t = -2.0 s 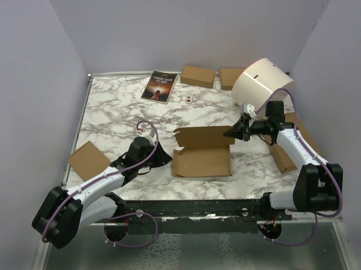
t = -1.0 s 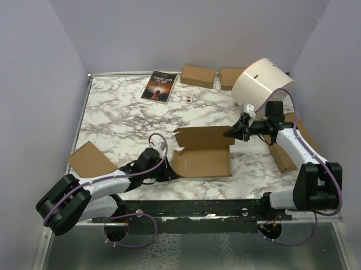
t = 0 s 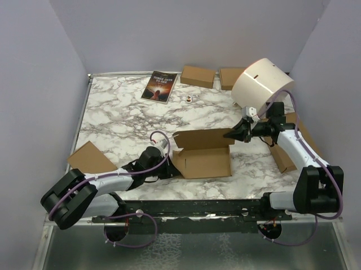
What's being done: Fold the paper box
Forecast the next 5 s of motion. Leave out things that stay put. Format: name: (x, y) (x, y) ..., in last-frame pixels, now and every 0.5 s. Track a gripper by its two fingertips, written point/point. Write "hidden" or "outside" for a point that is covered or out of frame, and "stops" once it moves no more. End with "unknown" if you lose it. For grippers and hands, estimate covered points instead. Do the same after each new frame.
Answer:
robot's left gripper: (181, 173)/(181, 173) (178, 175)/(178, 175) (172, 174)/(173, 174) (171, 169)/(175, 169) (178, 168)/(178, 168) (180, 165)/(180, 165) (183, 165)/(183, 165) (184, 164)/(184, 164) (187, 159)/(189, 159) (189, 157)/(193, 157) (186, 158)/(186, 158)

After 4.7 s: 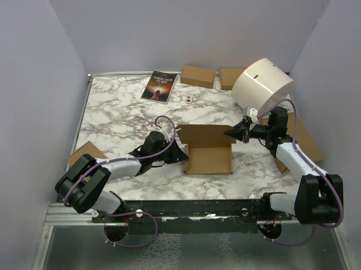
robot's left gripper: (187, 158)/(188, 158) (187, 159)/(187, 159) (184, 160)/(184, 160) (181, 161)/(182, 161) (176, 164)/(178, 163) (180, 165)/(181, 164) (183, 164)/(185, 162) (185, 164)/(188, 163) (185, 164)/(189, 163) (185, 163)/(187, 163) (185, 156)/(185, 156)
robot's right gripper: (224, 132)/(224, 131) (224, 132)/(224, 131) (224, 132)/(224, 131) (224, 132)/(224, 131) (224, 133)/(224, 131) (224, 133)/(224, 132) (224, 133)/(224, 132) (224, 133)/(224, 132) (223, 137)/(223, 136) (223, 140)/(223, 139) (222, 134)/(223, 132)

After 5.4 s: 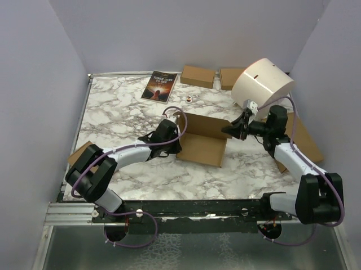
open brown cardboard box: (203, 139) (201, 142) (203, 143) (203, 142) (203, 142) (203, 142) (203, 142) (203, 143) (202, 144) (202, 146) (203, 147)
robot's left gripper: (181, 149)/(181, 149) (179, 148)/(179, 148) (176, 150)/(176, 151) (176, 147)/(178, 148) (178, 146)/(179, 147) (177, 146)/(177, 146) (176, 145)/(176, 145) (175, 145)/(177, 147) (174, 145)/(177, 147) (173, 151)/(175, 152) (173, 152)/(175, 153)
robot's right gripper: (221, 130)/(222, 128) (217, 138)/(220, 129) (218, 131)/(218, 130) stops

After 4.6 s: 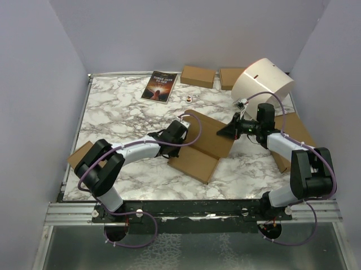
open brown cardboard box: (202, 146) (203, 147) (215, 127) (229, 105) (237, 98) (237, 111) (238, 115) (237, 117) (228, 125) (212, 135) (206, 138)
robot's left gripper: (175, 152)/(175, 152) (171, 149)/(177, 151) (161, 128)/(175, 131) (167, 131)/(178, 133) (175, 107)/(187, 107) (182, 99)/(195, 97) (182, 99)/(192, 98) (185, 100)/(189, 100) (170, 102)/(175, 102) (166, 128)/(171, 128) (198, 153)/(202, 155)
robot's right gripper: (218, 132)/(218, 132) (218, 133)/(218, 133) (234, 115)/(235, 114) (261, 87)/(261, 86) (261, 91)/(261, 90) (258, 106)/(259, 106) (260, 108)/(261, 107) (260, 108)/(261, 108) (253, 114)/(253, 113) (226, 119)/(226, 119) (220, 123)/(220, 122)

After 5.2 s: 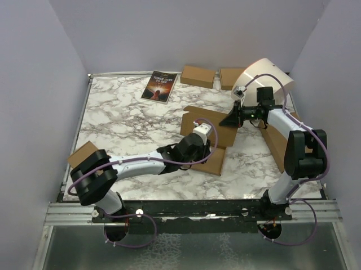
open brown cardboard box: (206, 140) (207, 140) (208, 141) (202, 144) (202, 147) (202, 149) (203, 152) (204, 154) (205, 154) (208, 155) (209, 155)
small cartoon sticker: hidden hidden (204, 160) (203, 163) (204, 164) (205, 166) (207, 169) (208, 171) (210, 172) (213, 171) (215, 170)
robot's left gripper: (205, 151)/(209, 153) (202, 155)/(209, 160) (188, 144)/(196, 148) (163, 138)/(165, 138) (170, 138)/(172, 140) (171, 137)/(172, 137) (178, 140)/(180, 142) (177, 140)/(180, 143) (177, 142)/(180, 146) (179, 143)/(183, 149) (181, 144)/(185, 150)
robot's right gripper: (220, 123)/(220, 123) (220, 124)/(220, 123) (220, 125)/(220, 124) (214, 126)/(214, 125) (212, 128)/(212, 127) (212, 131)/(212, 130) stops

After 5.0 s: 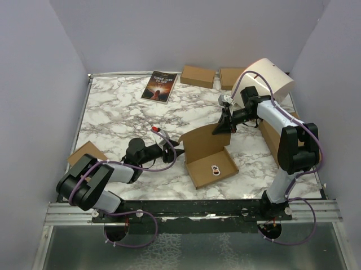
open brown cardboard box: (209, 155) (210, 157) (210, 158) (210, 158) (208, 156) (206, 158) (205, 159) (204, 159) stops
robot's left gripper: (181, 144)/(185, 150) (184, 147)/(187, 153) (185, 148)/(188, 156) (189, 150)/(191, 156) (188, 148)/(190, 152) (188, 146)/(191, 153) (178, 144)/(184, 158) (168, 143)/(173, 150) (175, 148)/(176, 150) (177, 148)/(180, 155) (174, 147)/(178, 156)

